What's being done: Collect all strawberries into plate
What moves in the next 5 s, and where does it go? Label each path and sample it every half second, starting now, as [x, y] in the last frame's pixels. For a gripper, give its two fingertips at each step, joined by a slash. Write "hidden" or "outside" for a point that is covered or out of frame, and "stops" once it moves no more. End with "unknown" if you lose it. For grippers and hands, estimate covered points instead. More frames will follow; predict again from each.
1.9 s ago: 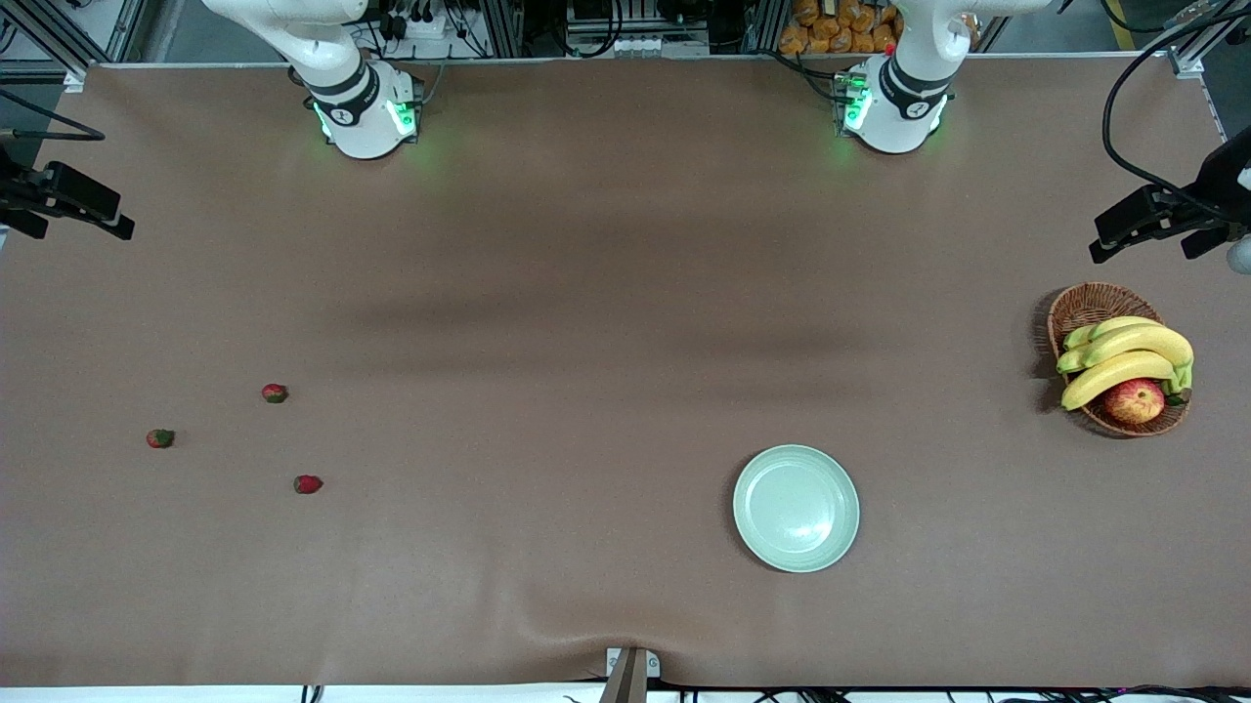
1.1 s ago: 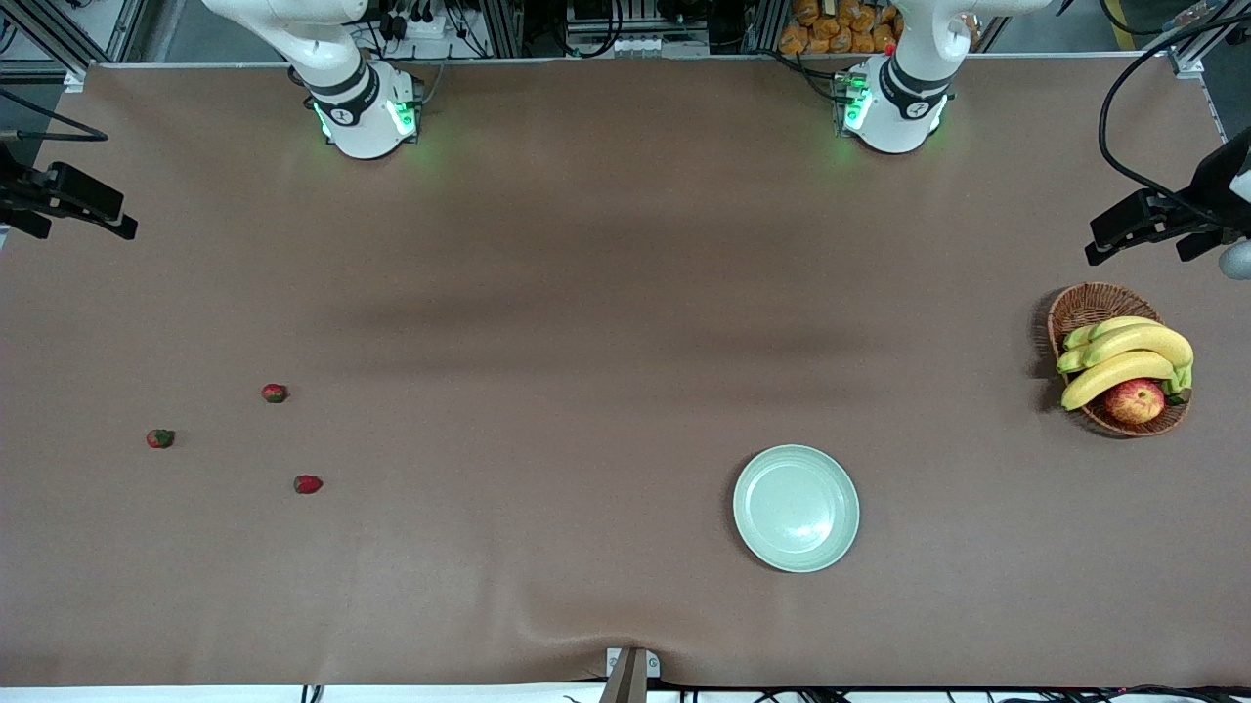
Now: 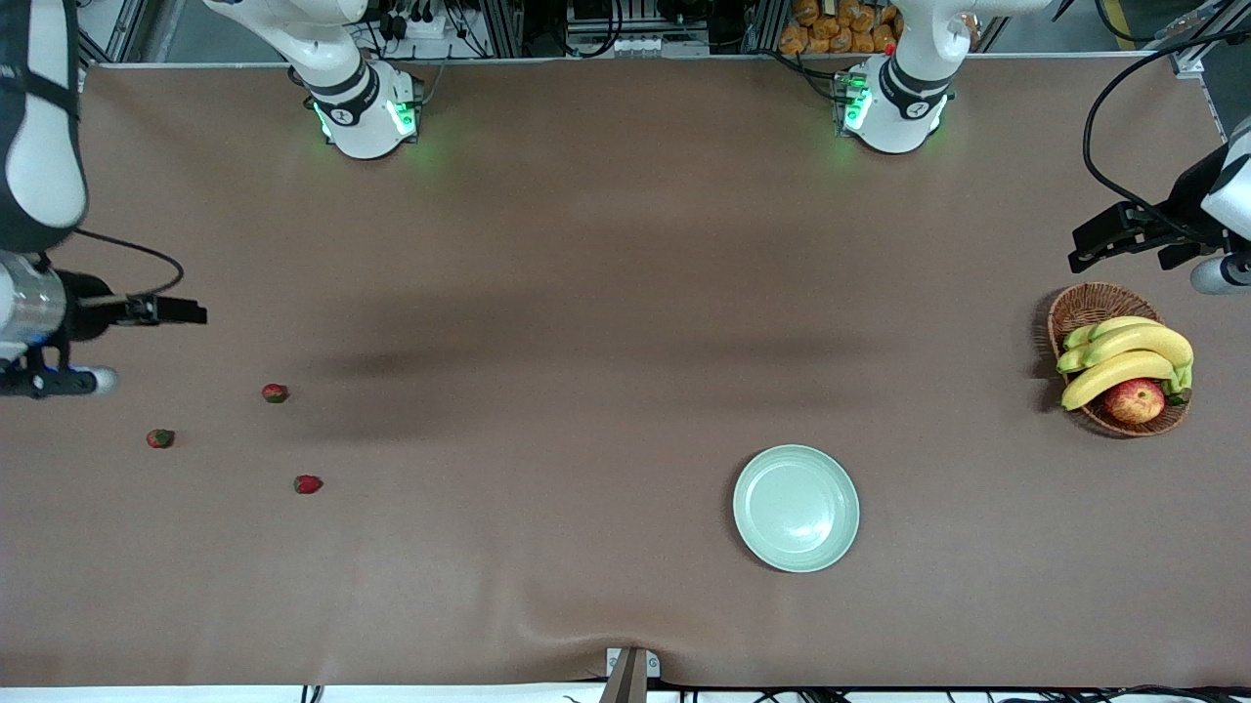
robot's left gripper: [1075, 267]/[1158, 262] [1074, 271]/[1156, 266] [1073, 272]/[1155, 267] [1072, 273]/[1154, 268] [1071, 274]/[1152, 270] [1070, 274]/[1152, 270] [1070, 274]/[1151, 270] [1064, 276]/[1144, 272] [1058, 280]/[1137, 276] stops
robot's right gripper: [140, 319]/[203, 317] [192, 376]/[247, 368] [225, 409]/[274, 392] [242, 410]/[288, 387] [251, 402]/[294, 380] [266, 393]/[283, 385] [258, 398]/[273, 388] [317, 433]/[334, 423] [441, 425]/[459, 420] [566, 408]/[583, 407] [669, 375]/[686, 376]

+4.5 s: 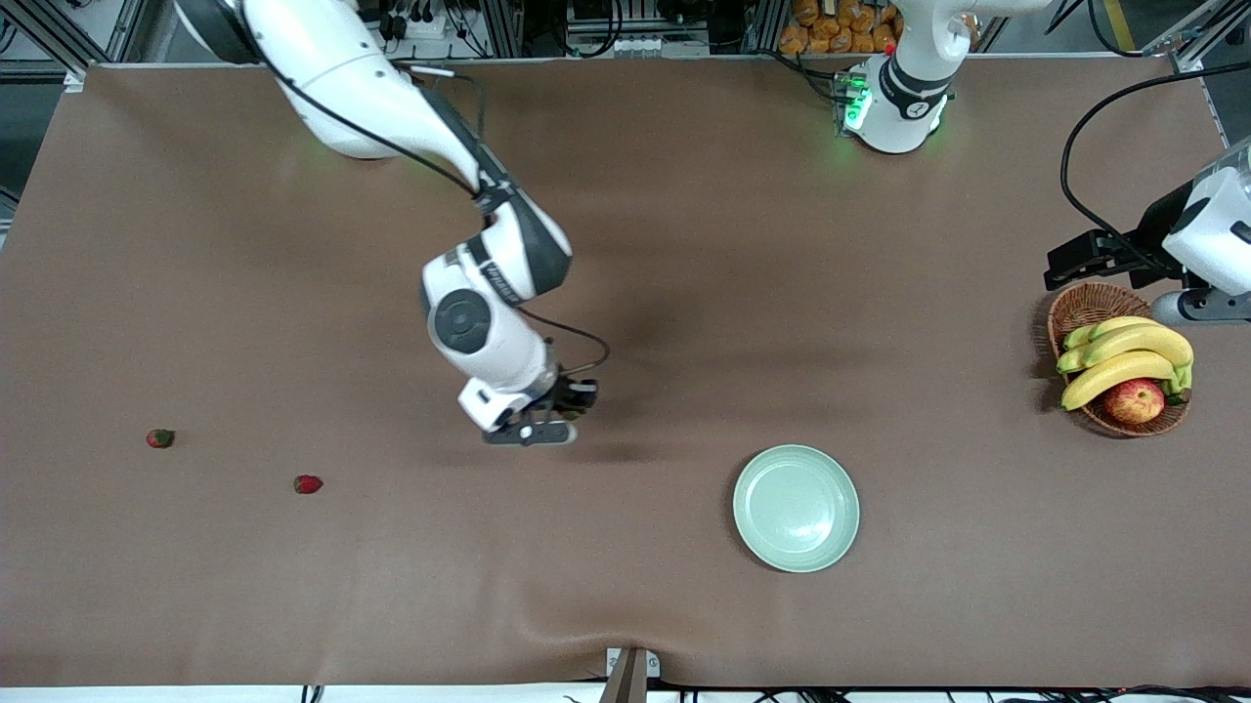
robot's left gripper: [1050, 284]/[1128, 281] [1050, 284]/[1129, 281] [1033, 287]/[1108, 286] [971, 317]/[1041, 320] [858, 350]/[925, 350] [747, 374]/[809, 371] [691, 375]/[747, 376] [665, 368]/[717, 372] [660, 371]/[705, 375] [651, 366]/[687, 368] [659, 366]/[688, 368]
robot's right gripper: [561, 408]/[579, 407] [667, 376]/[683, 378] [658, 379]/[700, 386] [507, 426]/[558, 444] [355, 465]/[404, 488] [288, 475]/[339, 488] [278, 479]/[329, 487] [288, 478]/[338, 485] [289, 479]/[330, 486] [299, 483]/[319, 487] [315, 479]/[335, 481]

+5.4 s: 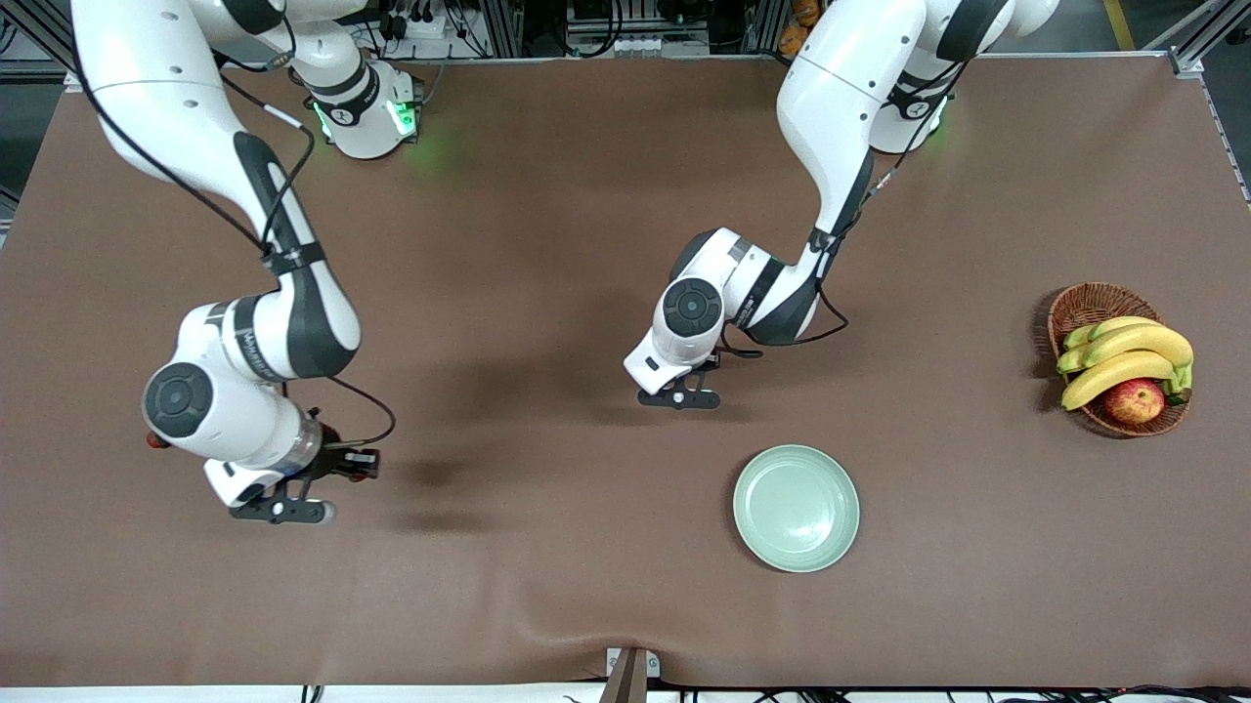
red strawberry: hidden hidden hidden [601, 439] [649, 447] hidden [651, 453] stops
robot's left gripper: [665, 368]/[682, 368] [695, 387]/[713, 389] [767, 436]/[786, 438] [807, 477]/[826, 481] [790, 485]/[832, 493] [787, 478]/[842, 488] [735, 451]/[790, 460] [673, 448]/[729, 462] [643, 449]/[695, 465] [621, 439]/[671, 456] [623, 440]/[662, 457]
robot's right gripper: [349, 471]/[371, 472] [432, 451]/[452, 454] [508, 443]/[529, 445] [598, 438]/[617, 440] [646, 448]/[665, 449] [625, 457]/[665, 458] [536, 492]/[588, 499] [329, 489]/[381, 499] [141, 463]/[190, 479] [123, 435]/[171, 449] [115, 432]/[164, 443]

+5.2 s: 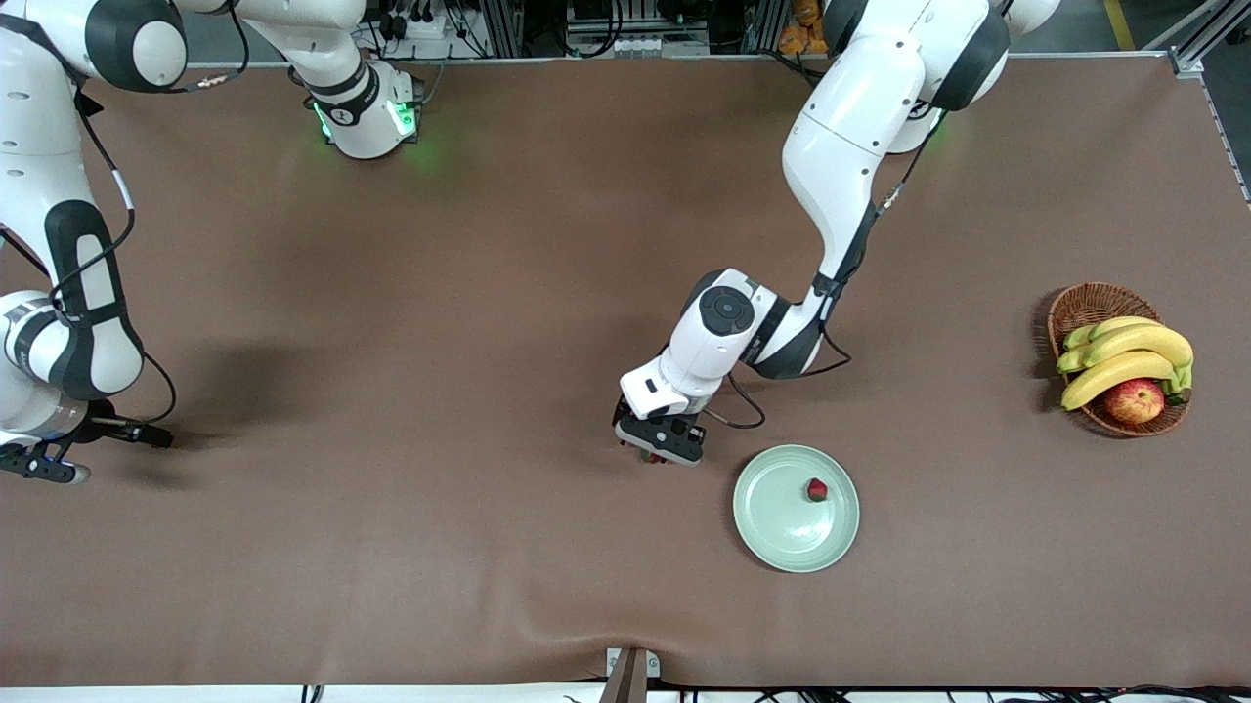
red strawberry: [651, 453] [651, 453] [651, 453] [651, 453] hidden hidden hidden [833, 531] hidden [831, 523] [831, 523]
red strawberry with green top: hidden hidden hidden hidden [354, 476] hidden hidden hidden [676, 400] stops
robot's left gripper: [624, 442]/[661, 458] [630, 447]/[659, 461] [635, 449]/[657, 460] [639, 454]/[656, 461] [682, 471]/[700, 478] [800, 510]/[819, 518] [797, 504]/[833, 520] [783, 498]/[836, 522] [768, 495]/[821, 516] [708, 451]/[763, 460] [690, 415]/[745, 418]
robot's right gripper: [116, 429]/[165, 441] [129, 430]/[176, 442] [160, 440]/[176, 445] [179, 464]/[196, 467] [277, 479]/[296, 476] [445, 466]/[464, 463] [591, 429]/[609, 428] [661, 389]/[685, 385] [635, 399]/[687, 392] [490, 427]/[547, 417] [291, 413]/[352, 405]

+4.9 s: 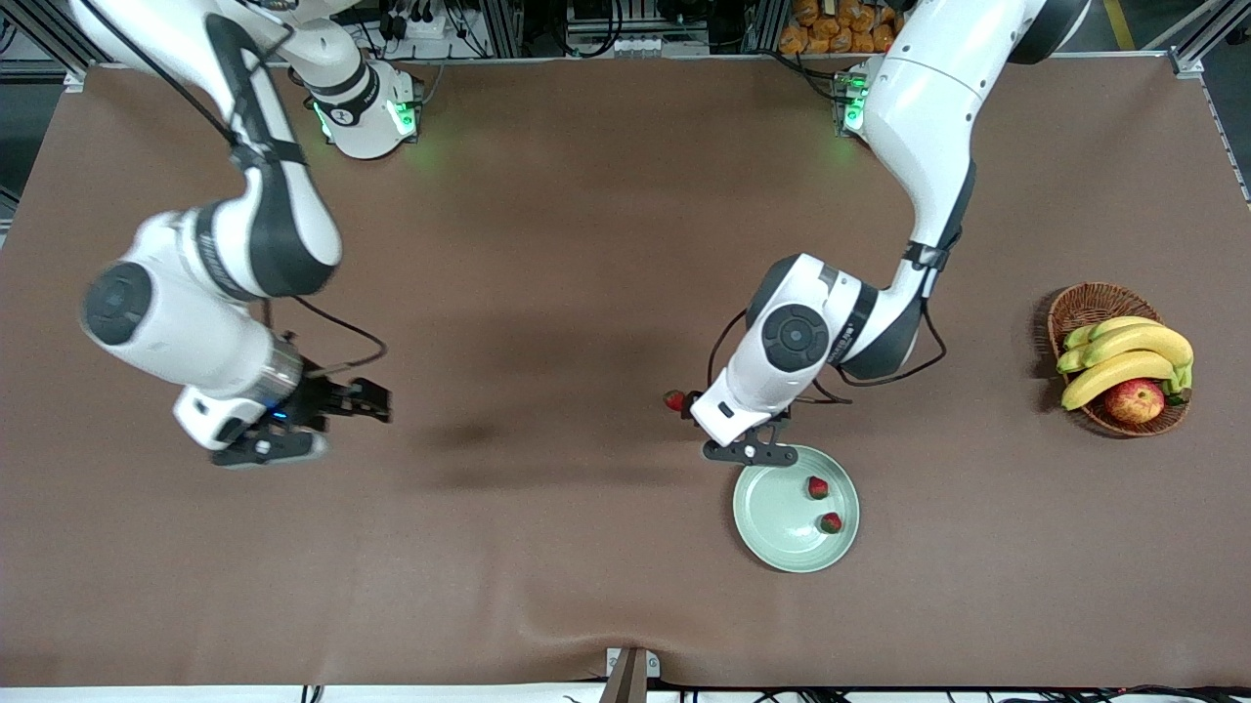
robot's left gripper: [698, 421]/[753, 426] [670, 398]/[722, 399] [666, 398]/[711, 400] [665, 399]/[702, 400] [659, 395]/[696, 397] [662, 394]/[687, 396] [663, 399]/[682, 401] [728, 434]/[747, 438] [772, 456]/[792, 462] [782, 472]/[802, 479] [770, 472]/[820, 488]
robot's right gripper: [329, 425]/[388, 416] [168, 355]/[235, 353] [138, 302]/[209, 299] [100, 255]/[177, 252] [76, 246]/[155, 245] [46, 238]/[126, 239] [52, 239]/[131, 240] [60, 241]/[138, 241] stops

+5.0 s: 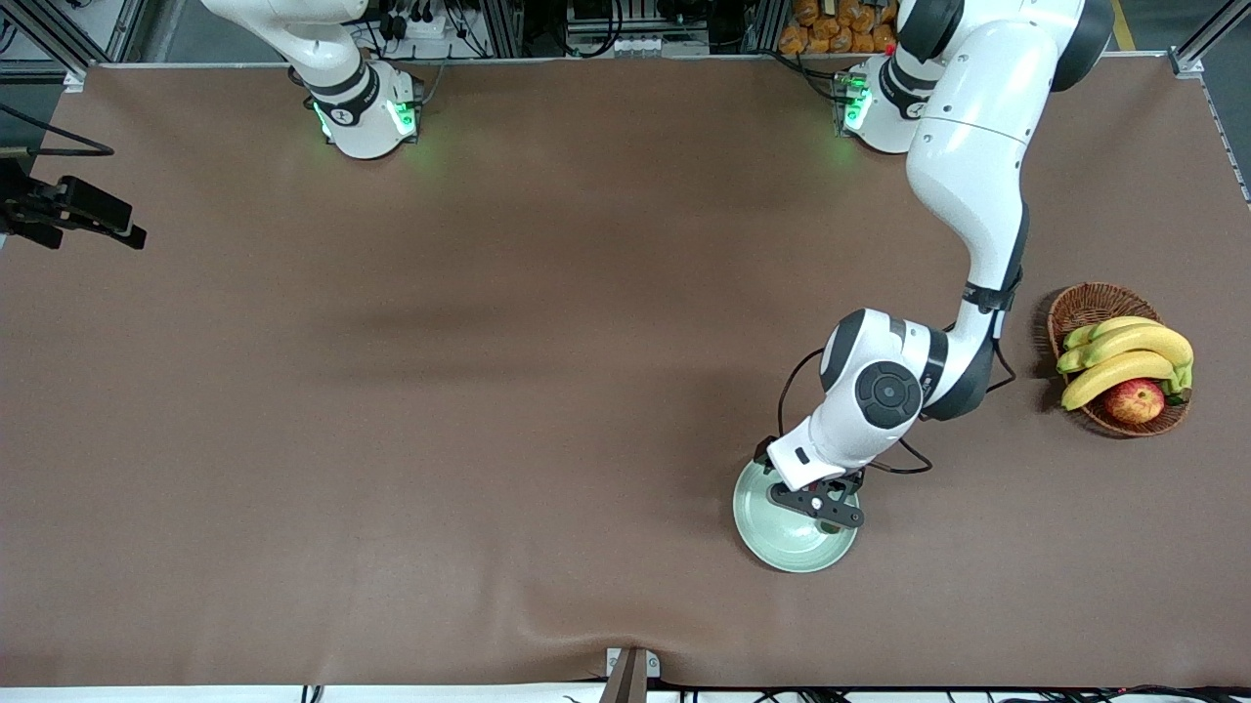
robot's left gripper: [769, 471]/[821, 488] [788, 481]/[844, 497] [842, 491]/[902, 502] [922, 467]/[987, 476] [976, 418]/[1047, 425] [1034, 339]/[1113, 345] [1068, 242]/[1154, 248] [1083, 204]/[1169, 207] [1081, 239]/[1165, 241] [1099, 258]/[1184, 258] [1088, 263]/[1172, 263]
robot's right gripper: [64, 241]/[142, 241] [69, 242]/[146, 241] [60, 241]/[137, 241] [53, 240]/[130, 241] [47, 237]/[123, 240] [48, 236]/[124, 239] [43, 236]/[121, 239] stops

